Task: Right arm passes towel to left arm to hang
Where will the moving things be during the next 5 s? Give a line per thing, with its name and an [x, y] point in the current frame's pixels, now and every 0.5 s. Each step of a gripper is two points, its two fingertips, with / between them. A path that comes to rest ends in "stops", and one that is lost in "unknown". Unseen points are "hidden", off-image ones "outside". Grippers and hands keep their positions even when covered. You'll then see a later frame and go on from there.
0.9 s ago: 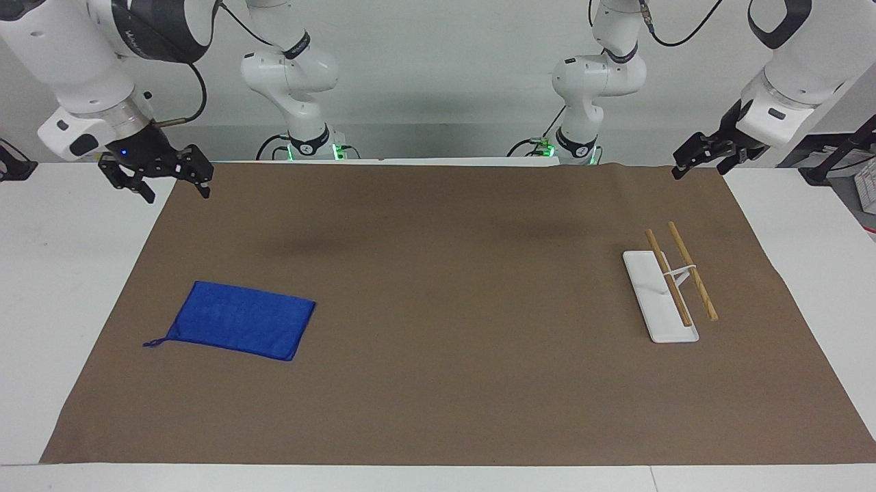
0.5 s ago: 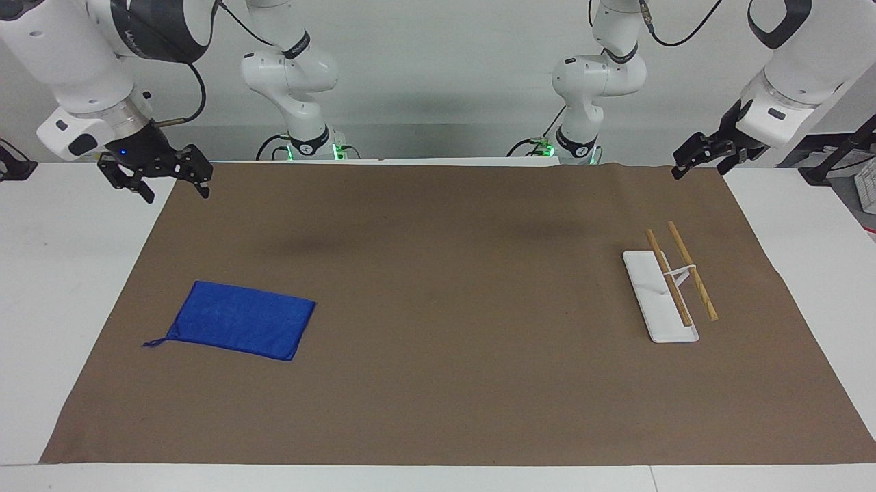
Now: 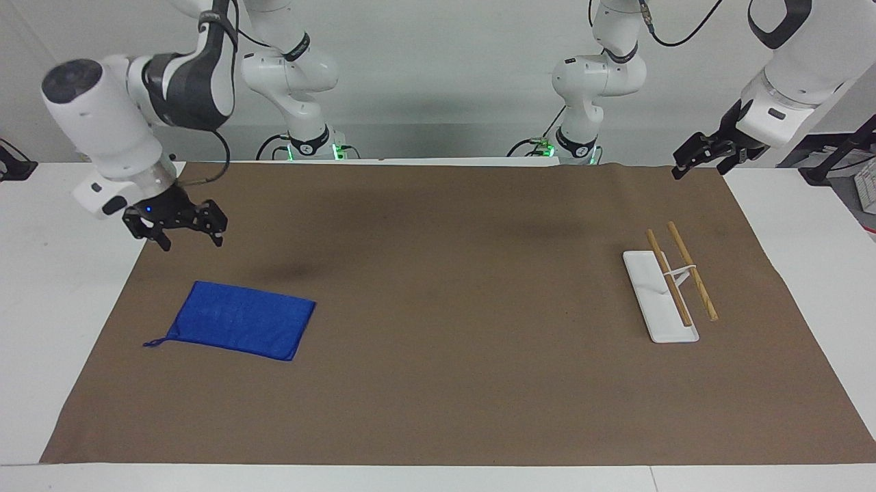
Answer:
blue towel: [242, 320] [242, 320] [242, 321] [245, 319] [268, 305] [354, 256] [463, 226] [534, 207] [546, 206] stops
robot's left gripper: [679, 175]/[721, 170] [679, 175]/[721, 170] [679, 175]/[721, 170] [679, 175]/[721, 170] [679, 175]/[721, 170] [679, 175]/[721, 170] [679, 178]/[718, 169] [622, 220]/[630, 192] [591, 233]/[580, 200] [580, 230]/[568, 205] [570, 222]/[570, 222]
robot's right gripper: [170, 247]/[217, 243] [201, 307]/[242, 303] [210, 319]/[248, 314] [226, 317]/[237, 315] [242, 295]/[244, 295] [342, 241]/[344, 242] [460, 209]/[461, 209] [534, 193]/[535, 194] stops

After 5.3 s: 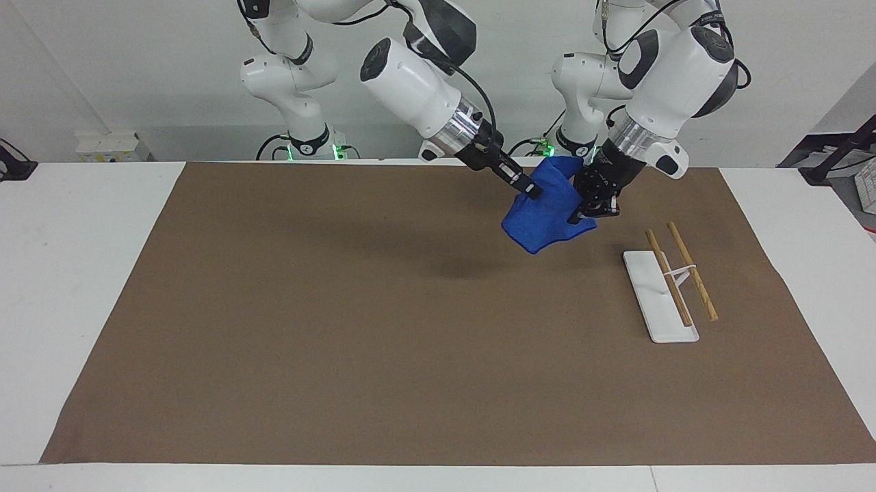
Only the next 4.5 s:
blue towel: [549, 208] [549, 242] [619, 255] [675, 260] [697, 262] [692, 267] [675, 278] stops
robot's left gripper: [572, 223]/[572, 222] [576, 225]/[576, 224] [641, 238]/[640, 237] [712, 244]/[712, 243] [750, 242]/[750, 242] [742, 252]/[742, 251] [749, 256]/[743, 242] [759, 228]/[761, 202] [691, 191]/[727, 175] [674, 180]/[719, 175]
robot's right gripper: [537, 194]/[538, 195] [517, 194]/[533, 205] [423, 240]/[460, 240] [244, 236]/[288, 237] [176, 201]/[224, 206] stops

